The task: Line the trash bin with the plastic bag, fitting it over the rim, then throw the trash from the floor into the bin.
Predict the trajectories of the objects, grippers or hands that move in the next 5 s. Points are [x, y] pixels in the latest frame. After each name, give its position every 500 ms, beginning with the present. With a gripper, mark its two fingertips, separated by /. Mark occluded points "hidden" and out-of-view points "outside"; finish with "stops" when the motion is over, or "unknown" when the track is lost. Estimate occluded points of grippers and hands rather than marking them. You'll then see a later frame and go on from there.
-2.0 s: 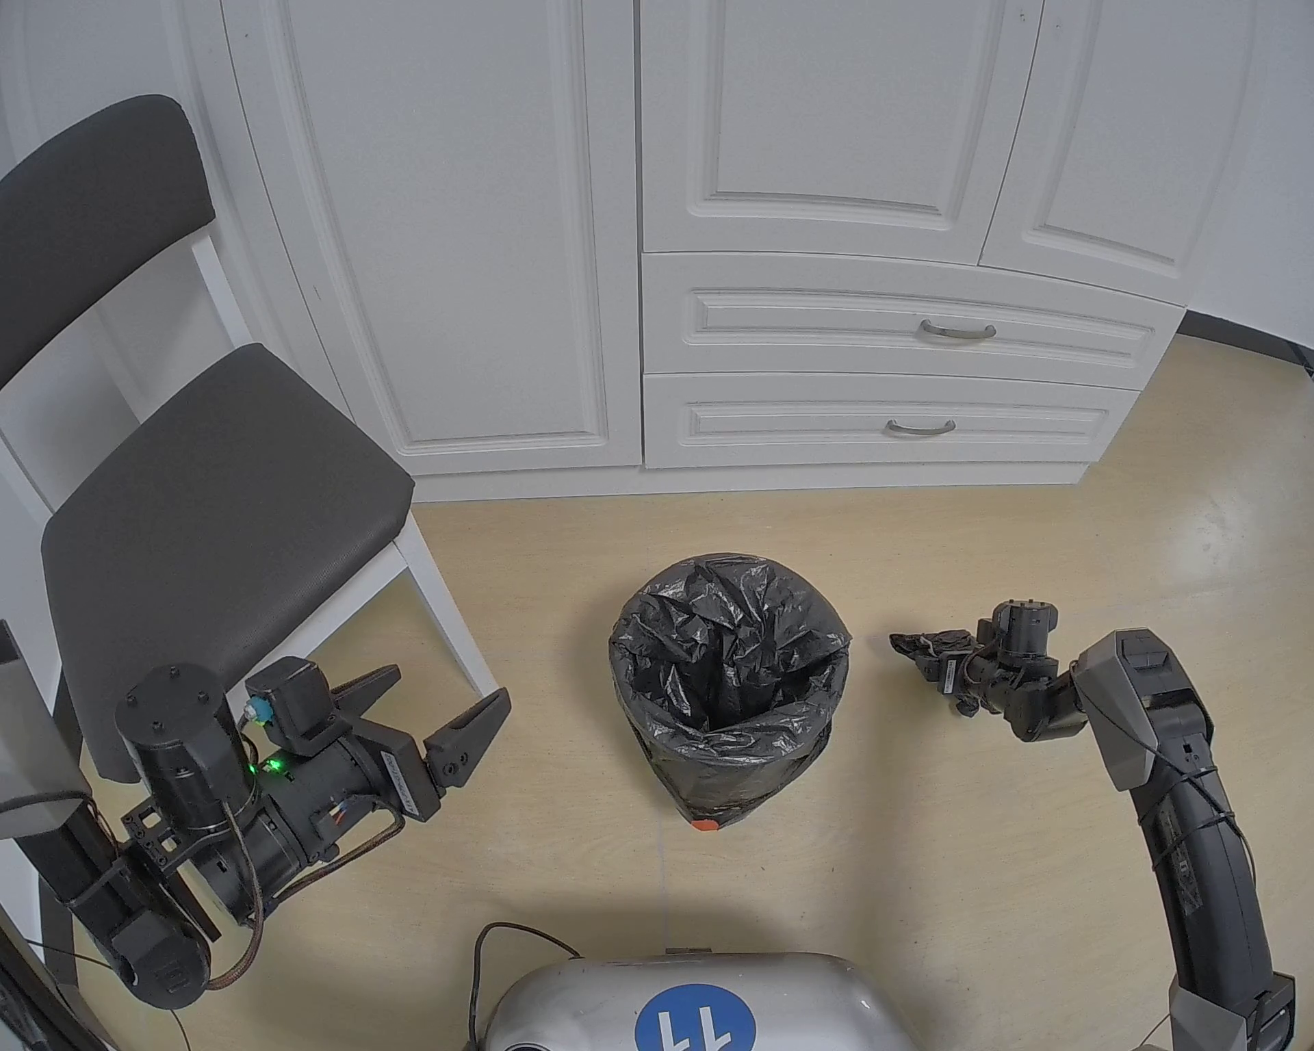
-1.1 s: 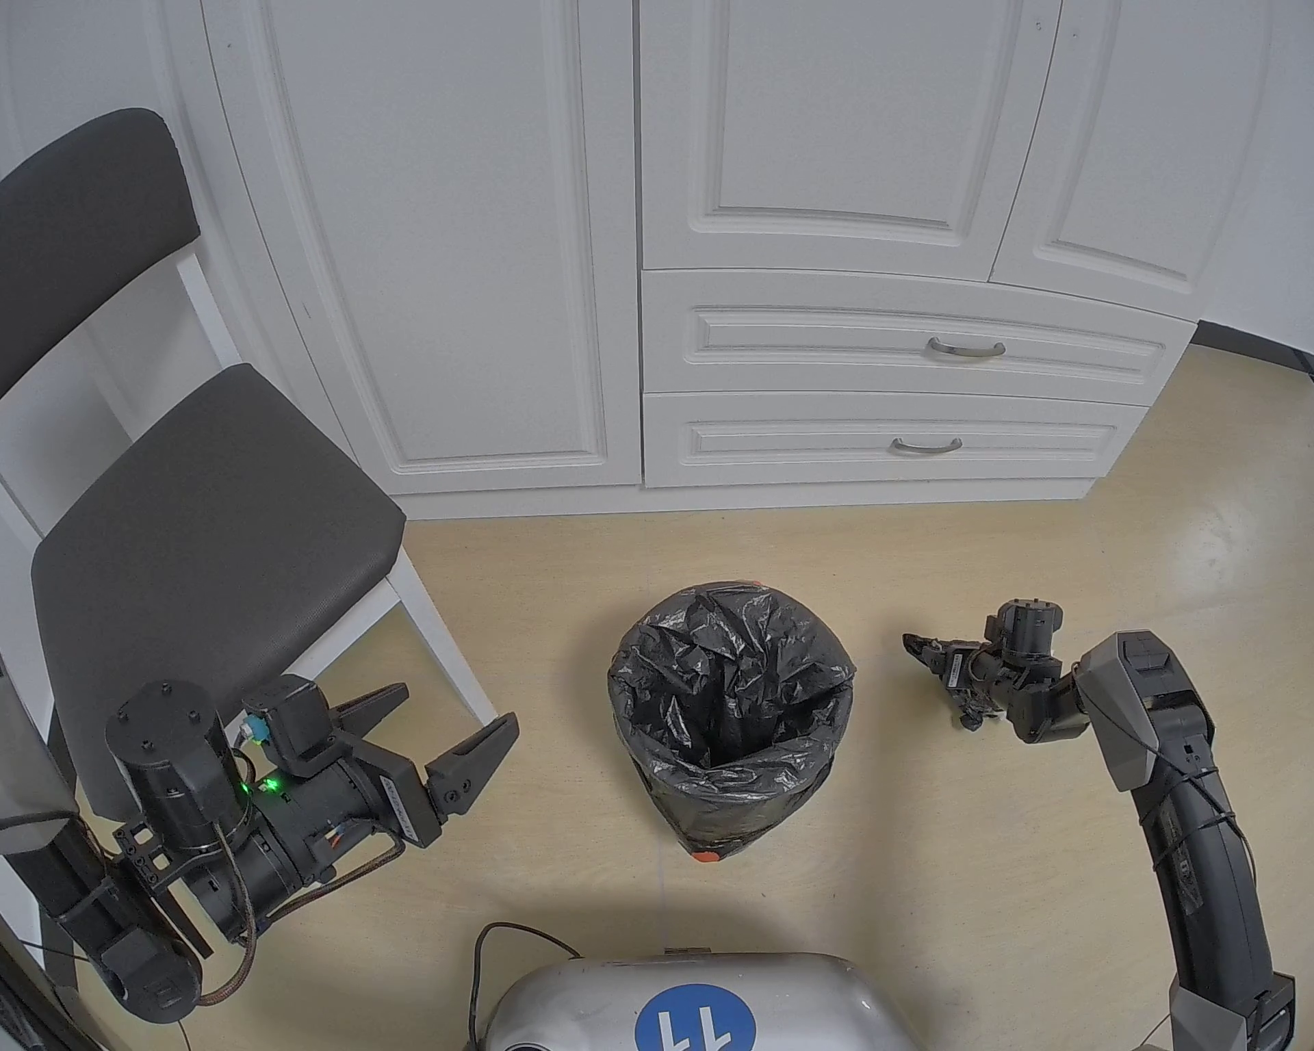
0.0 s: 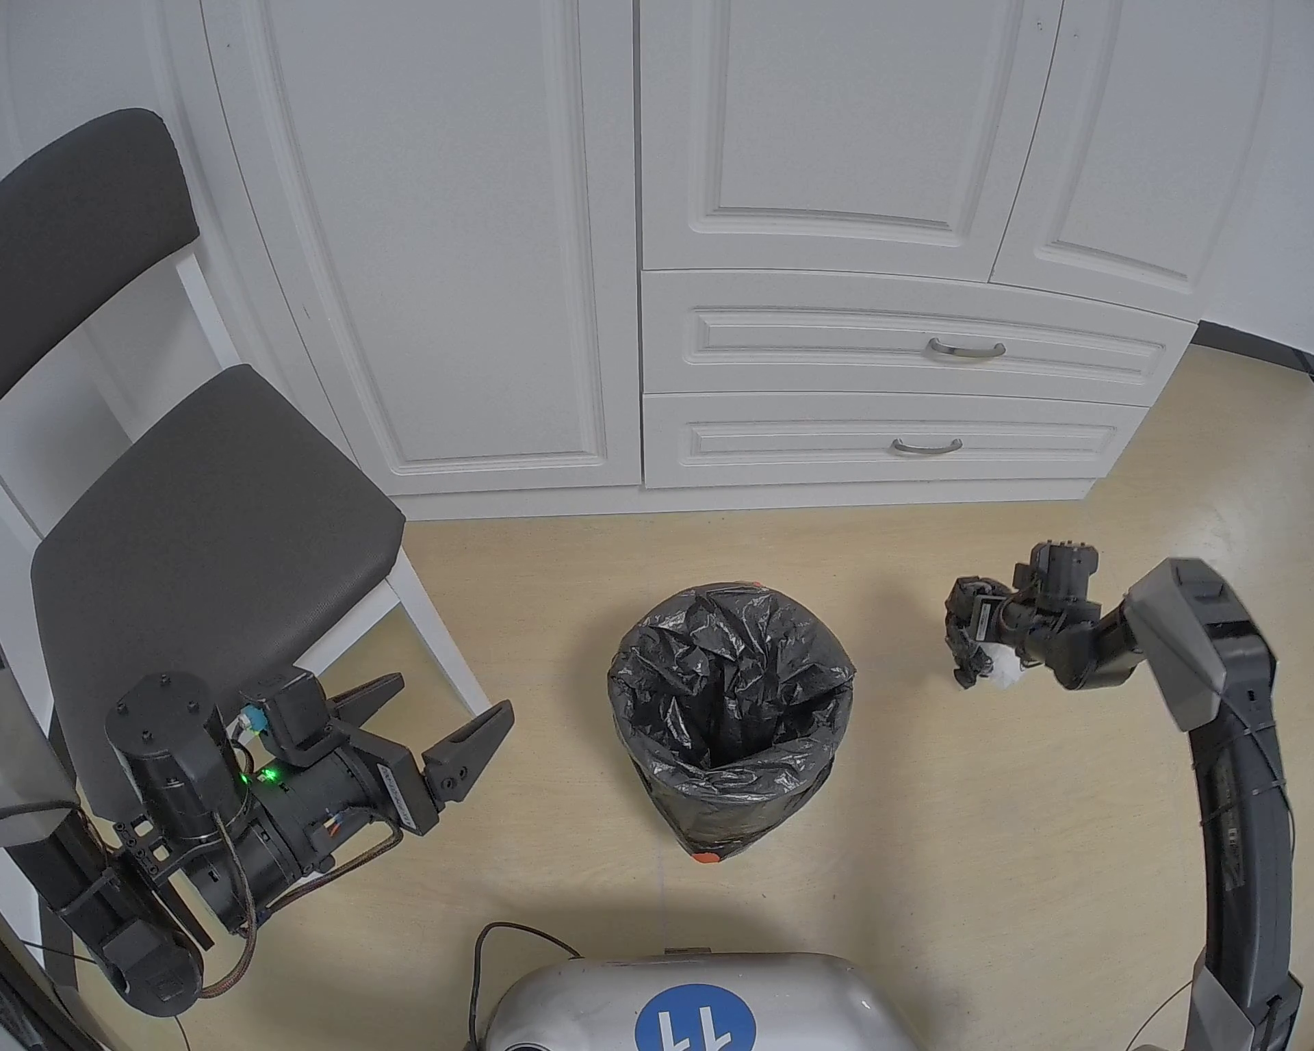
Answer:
crumpled black and white plastic bag: [981, 636] [893, 528] [747, 550] [719, 666] [724, 703] [715, 706] [716, 702] [718, 699] stops
robot's right gripper: [979, 608]/[983, 608] [899, 487]/[903, 489] [756, 517]/[761, 518] [728, 627]/[732, 628] [721, 682]/[725, 683] [713, 672]/[717, 674] [740, 621]/[743, 623] [717, 663]/[721, 664] [745, 646]/[748, 648] [751, 641]/[758, 645] [730, 611]/[792, 638]

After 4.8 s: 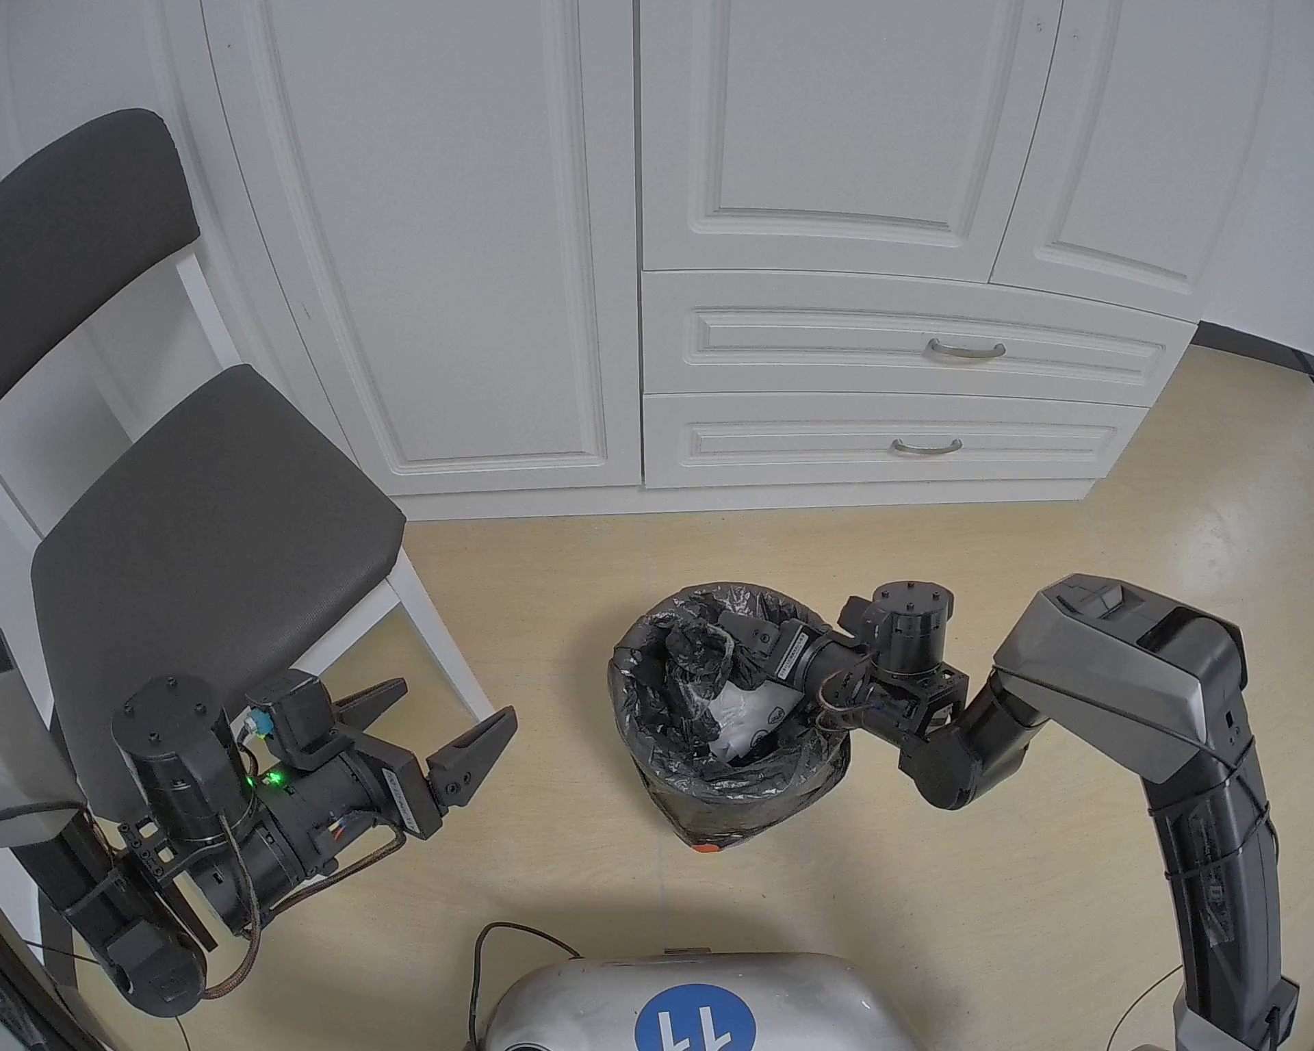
robot's left gripper: [402, 686]/[508, 714] [402, 684]/[507, 712] [404, 686]/[510, 714] [406, 688]/[511, 716] [401, 677]/[507, 705] [340, 547]/[454, 583] [208, 384]/[318, 392] [108, 312]/[211, 300] outside/[65, 360] outside outside
robot's right gripper: [725, 619]/[781, 650] [712, 607]/[781, 627] [635, 614]/[704, 633] [671, 649]/[743, 664] [721, 599]/[800, 616] [880, 598]/[974, 576] [1022, 449]/[1115, 437] [1114, 263]/[1204, 292] [1289, 285]/outside outside outside

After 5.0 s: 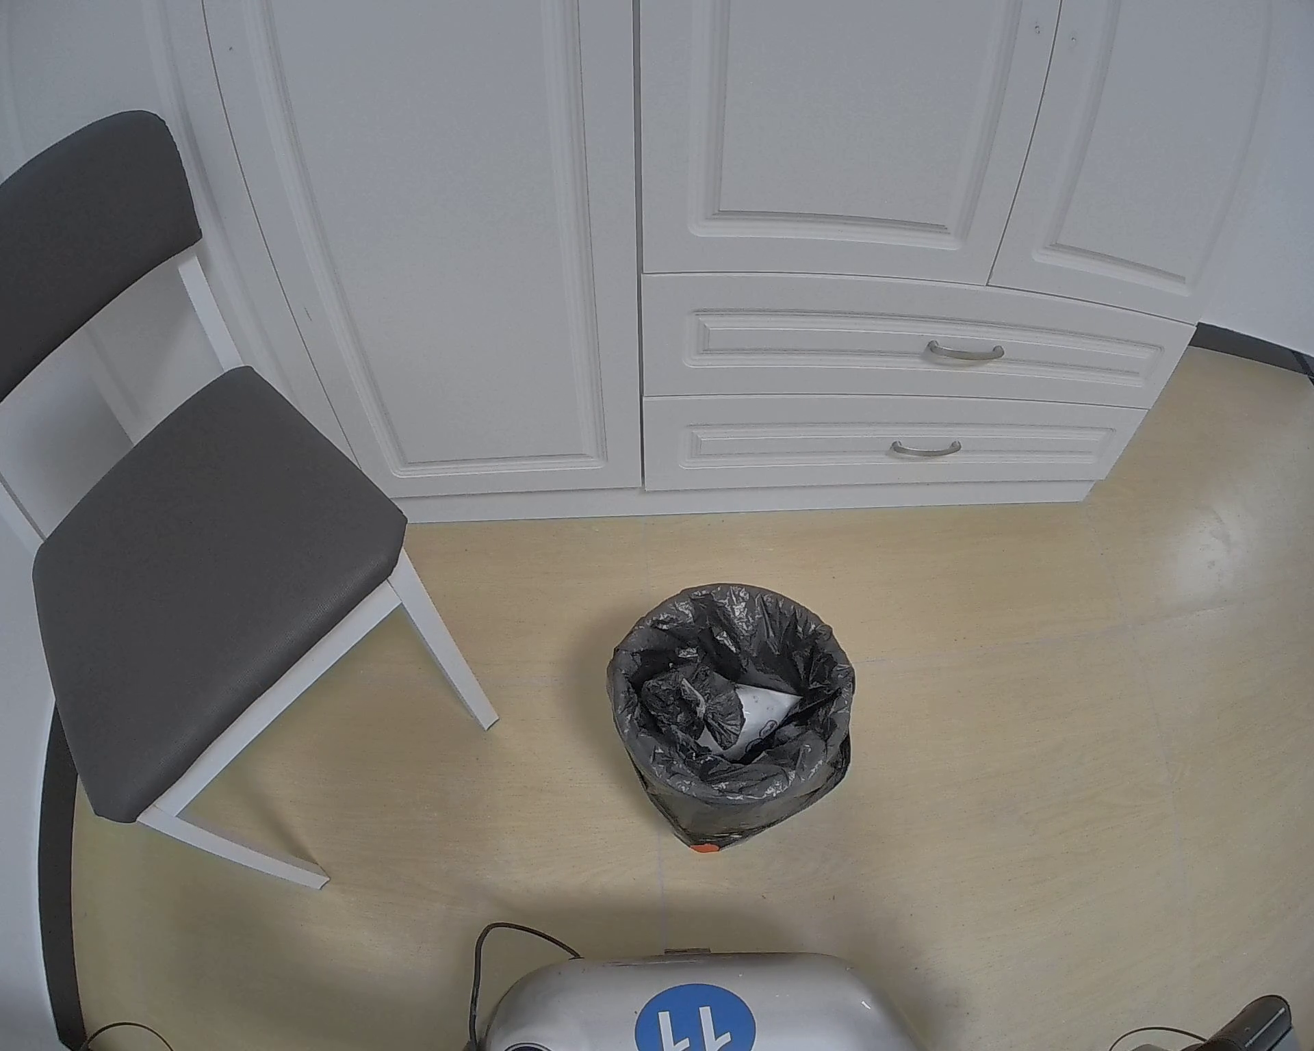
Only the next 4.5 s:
robot's left gripper: outside outside outside outside outside outside/[19, 830] [34, 868]/[120, 902] [59, 880]/[156, 932] stops
robot's right gripper: outside outside outside outside outside outside outside [1235, 882]/[1303, 835] [1222, 896]/[1293, 846] [1222, 896]/[1293, 846]

